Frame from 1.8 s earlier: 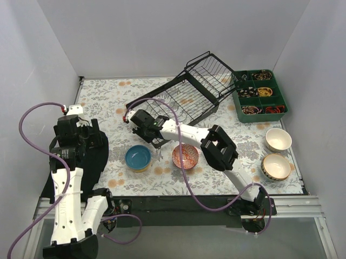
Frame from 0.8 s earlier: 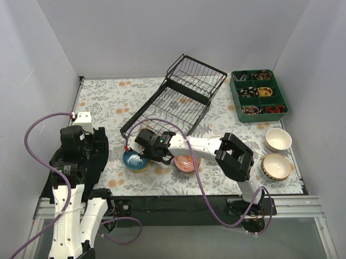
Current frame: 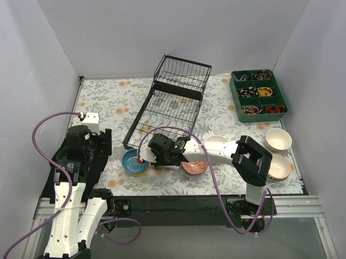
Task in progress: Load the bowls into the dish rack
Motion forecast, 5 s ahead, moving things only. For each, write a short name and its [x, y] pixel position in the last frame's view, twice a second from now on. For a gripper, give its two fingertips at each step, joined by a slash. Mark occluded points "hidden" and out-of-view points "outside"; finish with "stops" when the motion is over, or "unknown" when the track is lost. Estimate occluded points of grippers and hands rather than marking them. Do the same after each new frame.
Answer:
black wire dish rack: [168, 107] [167, 107] [167, 106] [170, 105] [174, 105] [177, 105] stops
bowl with red patterned inside and blue zigzag outside: [195, 162] [198, 163] [202, 164] [203, 165] stops
robot's left gripper: [84, 142]/[108, 143] [87, 140]/[110, 142] [90, 140]/[113, 142] [92, 140]/[114, 142] [103, 143]/[123, 151] [104, 140]/[122, 152] [111, 141]/[125, 153] [136, 151]/[141, 167] [139, 163]/[145, 176] [137, 166]/[142, 177] [137, 172]/[138, 174]
robot's right gripper: [165, 161]/[165, 159] [169, 159]/[168, 157] [178, 156]/[178, 154] [185, 154]/[184, 151] [191, 152]/[190, 149] [198, 149]/[198, 139] [194, 137]/[198, 122] [193, 120]/[205, 106] [204, 112]/[219, 99] [205, 113]/[220, 101] [204, 116]/[219, 104]

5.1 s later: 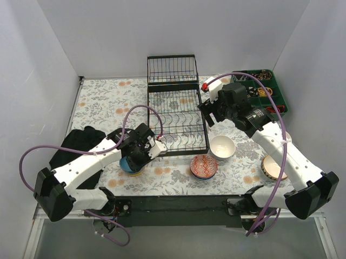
plain blue bowl: [133, 162] [138, 155] [173, 125] [195, 121] [199, 115] [199, 112] [197, 112] [196, 113] stops
robot's left gripper: [138, 169]/[139, 171] [143, 163]/[144, 164] [178, 132]/[178, 133] [199, 122]/[200, 123] [197, 112]/[197, 112] [197, 108]/[197, 107] [192, 106]/[193, 105] [195, 109]/[195, 108] [194, 112]/[195, 110] [184, 109]/[189, 106] [153, 127]/[159, 132]
robot's right gripper: [204, 116]/[219, 104] [204, 116]/[219, 104] [221, 105]/[240, 98] [230, 104]/[250, 98] [231, 106]/[251, 99] [230, 107]/[250, 100] [228, 105]/[247, 98] [228, 106]/[246, 98] [224, 106]/[241, 97] [223, 104]/[241, 96] [221, 105]/[238, 97]

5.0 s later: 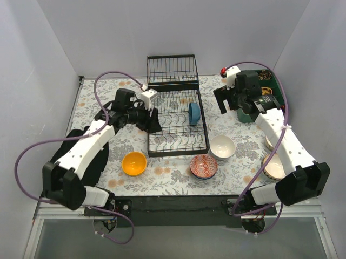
yellow bowl: [134, 164] [134, 164] [133, 163] [131, 162] [143, 141] [166, 118] [180, 113] [186, 115] [186, 113] [185, 114] [184, 114]
robot's left gripper: [155, 125]/[162, 129] [132, 162]/[137, 169] [136, 165]/[140, 173] [136, 170]/[137, 173] [140, 154]/[140, 156] [177, 121]/[178, 122] [184, 111]/[184, 111] [184, 112]/[184, 112] [185, 110]/[185, 110] [184, 112]/[184, 111] [183, 113]/[184, 111]
robot's right gripper: [221, 105]/[239, 96] [220, 109]/[237, 99] [220, 114]/[237, 104] [220, 114]/[238, 104] [220, 113]/[237, 103] [224, 110]/[242, 104] [229, 113]/[247, 106] [230, 111]/[247, 102] [228, 113]/[244, 104] [225, 113]/[241, 104] [224, 113]/[240, 104]

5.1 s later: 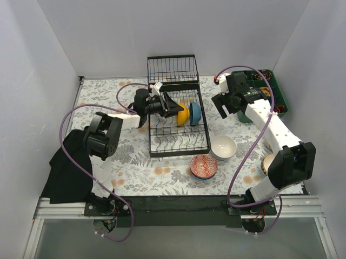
bowl with red patterned inside and blue zigzag outside: [204, 166] [204, 166] [204, 166] [204, 166] [204, 166] [204, 166] [203, 164] hidden [185, 112] [164, 102] [169, 104]
robot's left gripper: [181, 112]/[184, 109] [161, 117]/[169, 118] [187, 142]/[187, 153] [201, 162]/[199, 173] [202, 170]/[200, 180] [204, 175]/[203, 180] [203, 174]/[203, 176] [201, 164]/[201, 166] [186, 117]/[187, 118] [166, 100]/[167, 100] [169, 100]/[169, 99]
robot's right gripper: [224, 113]/[241, 104] [230, 109]/[248, 101] [240, 108]/[260, 101] [245, 116]/[265, 110] [244, 119]/[264, 114] [245, 121]/[266, 116] [245, 121]/[265, 116] [245, 120]/[266, 116] [244, 115]/[265, 110] [245, 117]/[265, 112] [250, 116]/[269, 109]

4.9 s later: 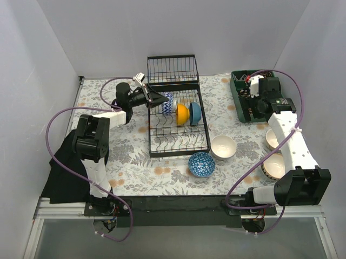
bowl with red patterned inside and blue zigzag outside: [169, 104] [169, 107] [171, 111] [178, 113] [175, 115] stops
robot's left gripper: [168, 99]/[169, 99] [168, 105]/[169, 104] [171, 105]/[171, 104] [177, 110]/[177, 109] [174, 110]/[174, 109] [173, 114]/[174, 109] [169, 113]/[173, 107] [162, 111]/[167, 108] [196, 139]/[196, 151] [199, 165]/[196, 176] [200, 174]/[198, 183]
robot's right gripper: [249, 116]/[268, 110] [251, 116]/[270, 109] [252, 117]/[270, 110] [249, 120]/[266, 112] [243, 120]/[259, 111] [240, 119]/[256, 110] [240, 117]/[257, 109] [241, 117]/[258, 109] [243, 111]/[263, 104] [251, 111]/[273, 103] [251, 113]/[273, 106]

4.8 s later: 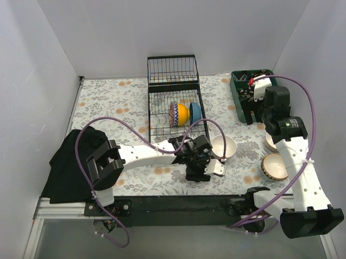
bowl with blue patterned inside and red-white outside: [202, 165] [202, 165] hidden [171, 106] [166, 100] [160, 100] [162, 106] [164, 112] [165, 115] stops
robot's left gripper: [201, 171]/[198, 182] [201, 177]/[200, 181] [198, 176]/[198, 177] [184, 127]/[185, 129] [164, 99]/[165, 99] [160, 98]/[161, 98] [162, 104]/[162, 104] [162, 105]/[162, 104] [166, 111]/[167, 110] [164, 110]/[164, 109] [161, 114]/[163, 110]
robot's right gripper: [250, 113]/[272, 106] [251, 114]/[273, 107] [251, 116]/[273, 109] [245, 109]/[266, 102] [240, 108]/[257, 100] [233, 95]/[250, 90] [241, 93]/[260, 86] [240, 96]/[259, 88] [240, 96]/[259, 89] [239, 100]/[258, 93] [239, 100]/[258, 93]

